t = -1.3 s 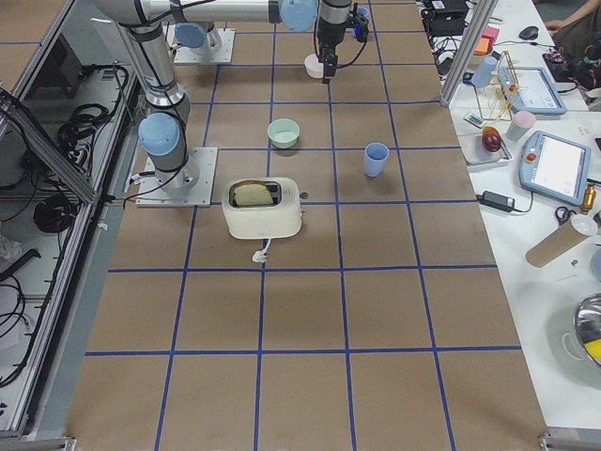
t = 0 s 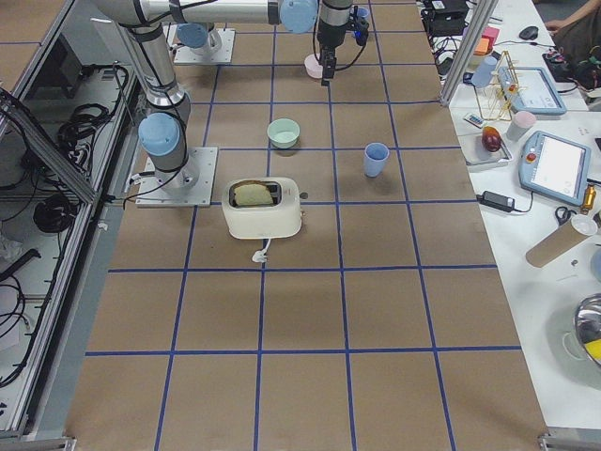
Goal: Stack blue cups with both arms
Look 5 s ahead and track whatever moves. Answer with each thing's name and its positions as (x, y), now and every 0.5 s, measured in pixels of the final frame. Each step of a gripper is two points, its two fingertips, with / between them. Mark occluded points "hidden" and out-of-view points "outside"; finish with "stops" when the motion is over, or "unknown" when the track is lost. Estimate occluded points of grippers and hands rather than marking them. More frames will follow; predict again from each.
blue cup: (376, 160) (376, 160) (376, 160) (376, 160) (376, 160) (376, 157) (375, 143) (375, 129) (366, 107) (354, 83) (343, 63)
blue cup: (361, 20) hidden hidden hidden (368, 37) (365, 58) (356, 72) (347, 87) (345, 92) stops
left gripper: outside outside outside outside (371, 35)/(371, 31) (367, 52)/(367, 48) (355, 48)/(355, 42) (343, 44)/(342, 37) outside outside outside
right gripper: (325, 86)/(325, 78) (348, 112)/(347, 104) (366, 138)/(365, 128) (375, 160)/(373, 149) (379, 175)/(378, 163) (377, 172)/(377, 160) (377, 154)/(377, 146) (377, 136)/(377, 131) (367, 114)/(367, 109) (353, 89)/(354, 84) (341, 68)/(342, 63)

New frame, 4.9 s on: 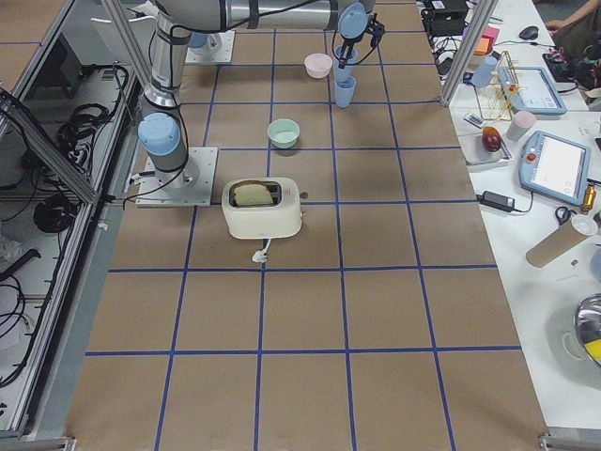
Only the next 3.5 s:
blue cup: (344, 62) (342, 67) (345, 77) (347, 80) stops
right gripper: (341, 68)/(342, 62) (339, 72)/(340, 67) (338, 77)/(342, 71) (341, 82)/(344, 76) (346, 88)/(347, 80) (350, 94)/(349, 84) (341, 91)/(340, 83) (332, 88)/(331, 81)

